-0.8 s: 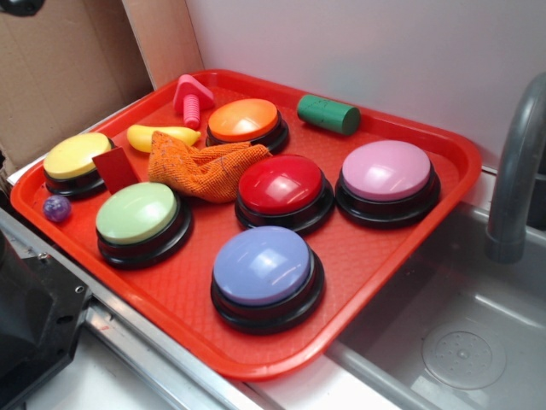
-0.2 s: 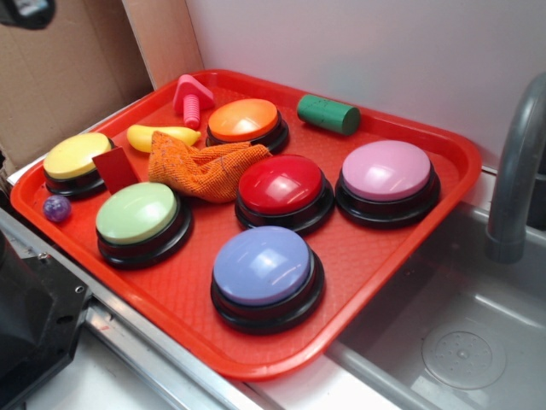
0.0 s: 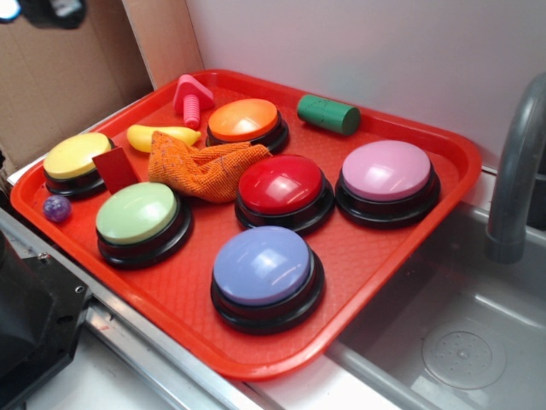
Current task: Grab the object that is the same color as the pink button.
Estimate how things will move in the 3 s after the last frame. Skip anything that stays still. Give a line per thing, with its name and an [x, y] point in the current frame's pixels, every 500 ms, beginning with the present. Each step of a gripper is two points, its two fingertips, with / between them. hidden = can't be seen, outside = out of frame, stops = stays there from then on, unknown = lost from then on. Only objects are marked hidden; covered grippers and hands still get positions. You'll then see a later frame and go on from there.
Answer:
pink toy bolt: [192, 98] [192, 98] [192, 98] [192, 98] [185, 85] [175, 68] [166, 51]
robot's right gripper: [21, 27]/[74, 31] [75, 43]/[140, 30] [110, 60]/[169, 43] [149, 92]/[200, 74] [177, 114]/[225, 96] [185, 124]/[213, 114] [173, 87]/[202, 81]

